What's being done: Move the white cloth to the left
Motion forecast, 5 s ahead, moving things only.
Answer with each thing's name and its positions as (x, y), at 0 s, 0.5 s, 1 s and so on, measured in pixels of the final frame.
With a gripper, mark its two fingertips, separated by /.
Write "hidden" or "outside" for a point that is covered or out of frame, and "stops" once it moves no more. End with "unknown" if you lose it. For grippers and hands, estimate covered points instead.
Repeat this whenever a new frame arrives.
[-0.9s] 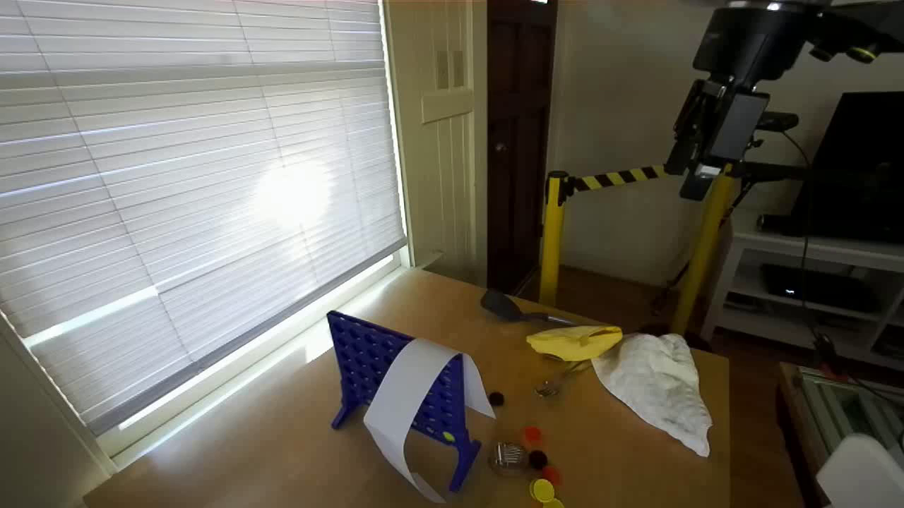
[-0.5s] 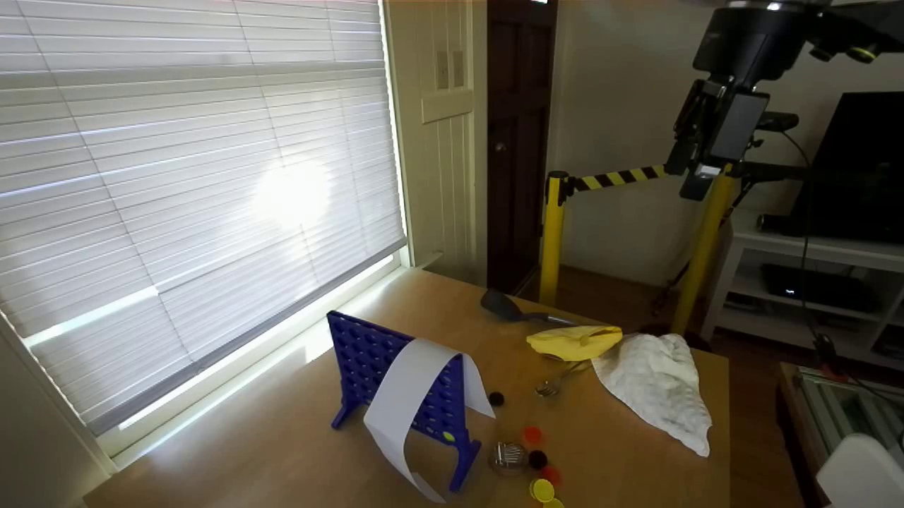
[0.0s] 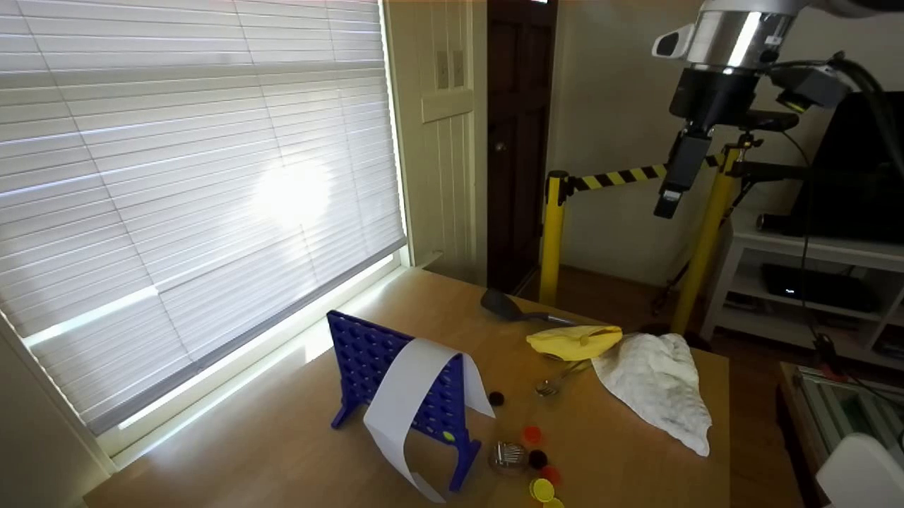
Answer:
white cloth: (658, 384) (658, 384) (658, 384) (658, 384) (658, 384) (658, 384) (658, 384) (657, 387) (662, 385) (676, 359) (712, 379)
gripper: (666, 194)/(661, 214) (690, 244)/(668, 255) (695, 265)/(667, 271) (684, 267)/(655, 275) (674, 302)/(638, 314) (679, 322)/(643, 335) (665, 331)/(633, 342) (648, 347)/(635, 352) (653, 341)/(651, 342) (685, 313)/(684, 314) (729, 327)/(730, 328)

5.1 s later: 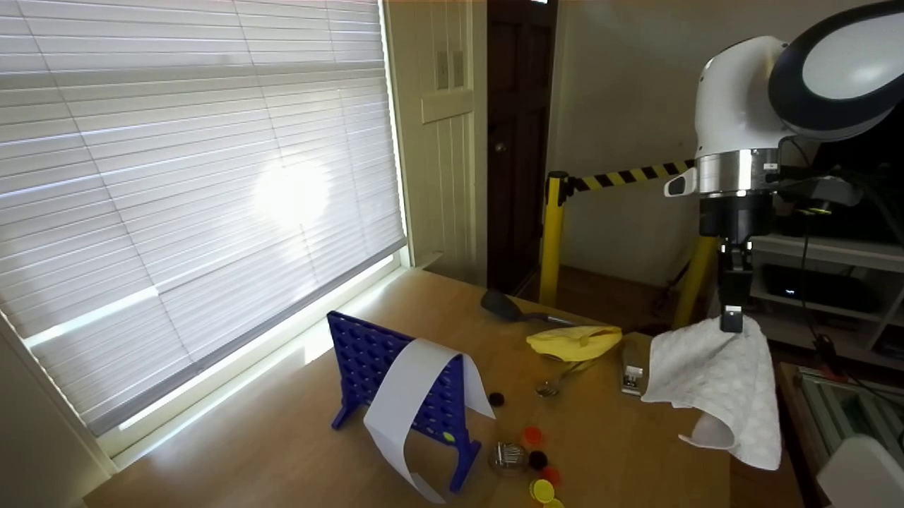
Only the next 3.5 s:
white cloth: (718, 382) (706, 380) (640, 415) (586, 453) (609, 495) stops
gripper: (730, 328)/(731, 329) (717, 326)/(717, 328) (654, 366)/(654, 367) (601, 409)/(601, 410) (602, 449)/(604, 458) (598, 403)/(596, 426) (628, 338)/(626, 364) (667, 252)/(666, 265)

